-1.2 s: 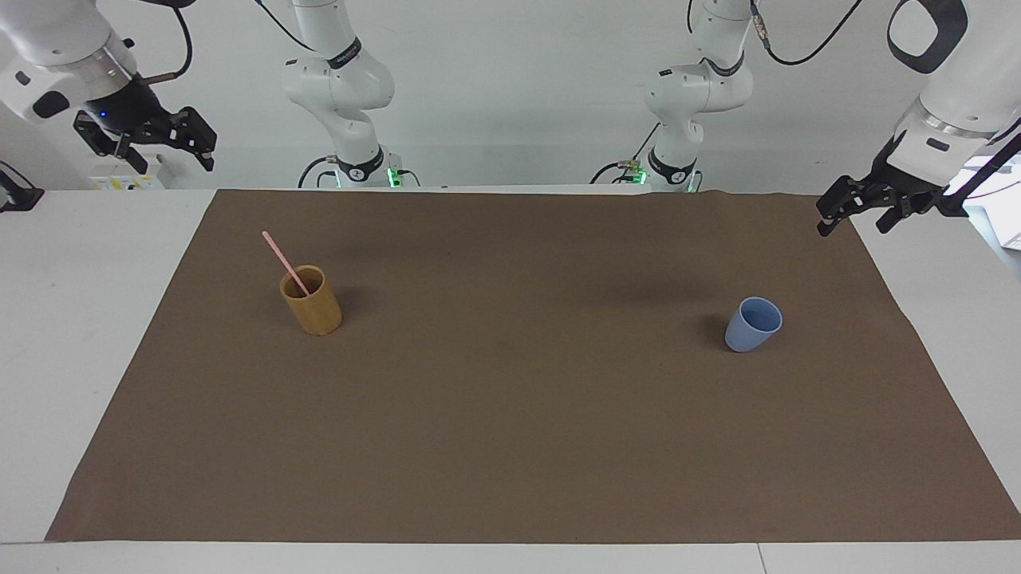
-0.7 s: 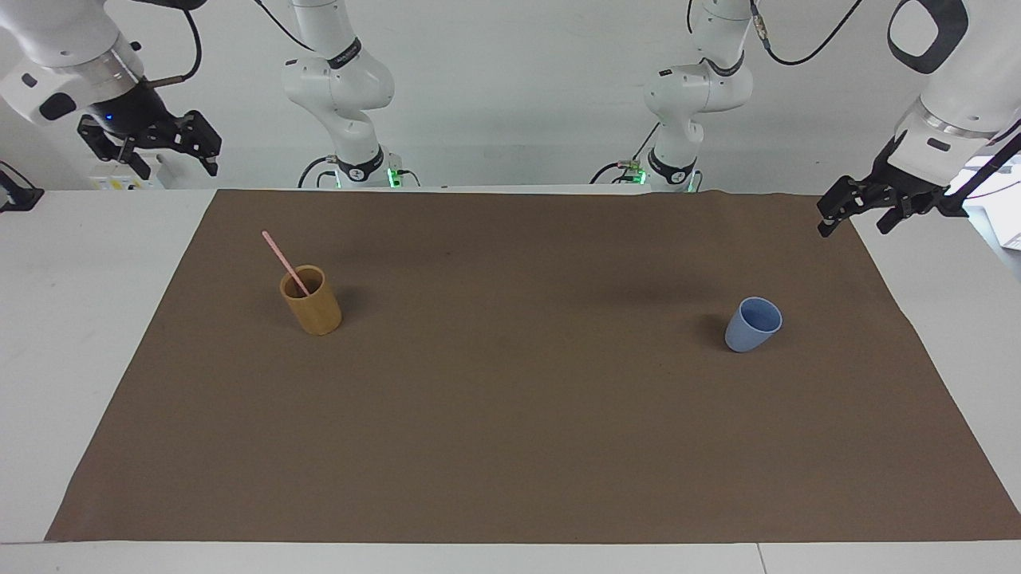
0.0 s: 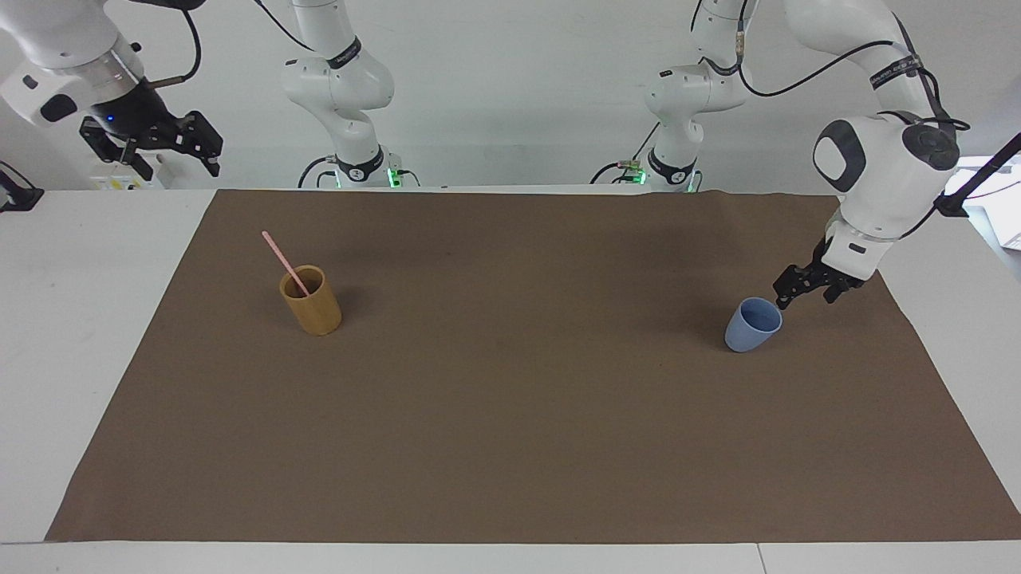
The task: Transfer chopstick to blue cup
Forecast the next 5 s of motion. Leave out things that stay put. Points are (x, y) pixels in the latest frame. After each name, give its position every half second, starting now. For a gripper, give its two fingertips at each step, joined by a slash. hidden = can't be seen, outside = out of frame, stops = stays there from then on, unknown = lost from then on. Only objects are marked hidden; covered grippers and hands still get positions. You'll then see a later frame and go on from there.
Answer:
blue cup: (753, 324) (753, 324) (710, 332) (626, 331) (549, 318) stops
pink chopstick: (295, 276) (295, 276) (295, 276) (295, 276) (295, 276) (295, 276) (295, 276) (295, 276) (297, 277) (277, 236) (346, 209)
robot's left gripper: (784, 305)/(828, 298) (765, 319)/(795, 313) (753, 329)/(755, 328) (589, 320)/(591, 319) (564, 315)/(567, 314) (559, 311)/(591, 300) (647, 281)/(689, 260) (834, 259)/(882, 246) (812, 257)/(862, 246) stops
robot's right gripper: (151, 176)/(214, 172) (153, 176)/(215, 173) (153, 177)/(215, 173) (153, 177)/(215, 173) (159, 188)/(220, 184) (242, 239)/(294, 223) (267, 275)/(306, 250) (273, 272)/(296, 257) (283, 265)/(287, 263) (261, 225)/(265, 222) (279, 171)/(283, 168)

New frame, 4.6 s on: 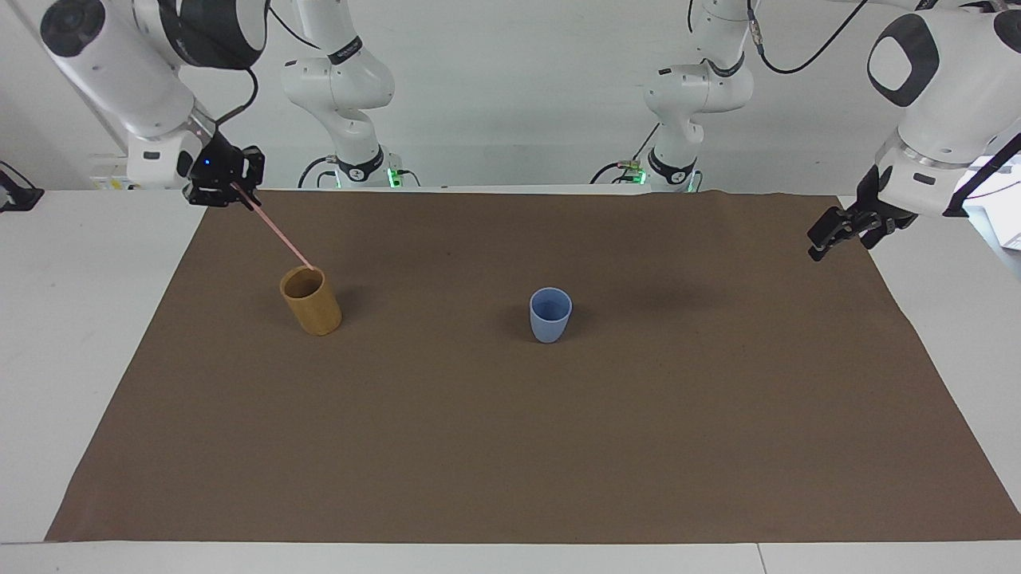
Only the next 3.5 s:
pink chopstick: (273, 226) (366, 204) (480, 241) (535, 264) (540, 275) (546, 283) stops
robot's right gripper: (253, 208)/(257, 205) (322, 176)/(325, 173) (492, 221)/(495, 219) (517, 231)/(521, 229) (523, 246)/(526, 244) (514, 249)/(538, 236) (470, 249)/(520, 227) (245, 216)/(309, 212)

